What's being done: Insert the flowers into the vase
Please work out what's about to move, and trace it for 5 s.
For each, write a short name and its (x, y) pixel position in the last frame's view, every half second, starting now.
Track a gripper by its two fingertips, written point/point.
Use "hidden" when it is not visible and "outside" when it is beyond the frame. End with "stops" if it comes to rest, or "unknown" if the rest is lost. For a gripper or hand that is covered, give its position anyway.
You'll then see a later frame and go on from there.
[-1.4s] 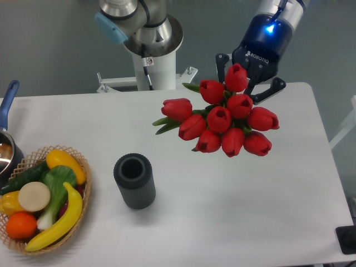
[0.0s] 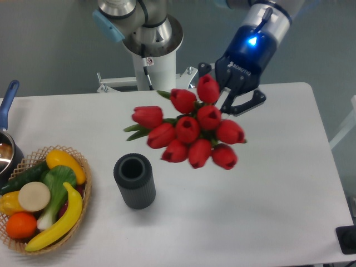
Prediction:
red tulip bouquet: (191, 126) (165, 128) (138, 131) (116, 133) (112, 133) (108, 134) (107, 138) (108, 144) (111, 152) (116, 157) (120, 159)
gripper: (211, 130)/(201, 125) (182, 137)/(173, 130) (142, 150)/(135, 141) (135, 151)/(129, 142) (131, 152)/(125, 144) (126, 156)/(121, 148) (120, 157)/(115, 149) (123, 159)/(118, 152) (125, 168)/(120, 160) (127, 171)/(123, 164) (133, 173)/(128, 165)

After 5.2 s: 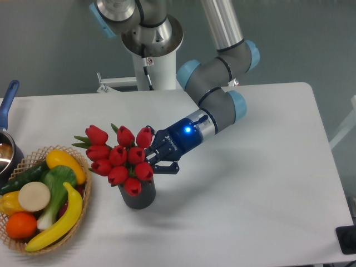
red tulip bouquet: (121, 160) (118, 161) (116, 161) (114, 163) (115, 165) (117, 168) (121, 166) stops
gripper: (133, 174)/(128, 166) (128, 172)/(124, 165) (129, 174)/(124, 167) (129, 175)/(124, 168) (131, 177)/(123, 166) (133, 178)/(124, 164) (156, 182)/(134, 154) (159, 181)/(137, 154) (181, 179)/(157, 155) (231, 155)/(200, 138) (271, 115)/(235, 104)

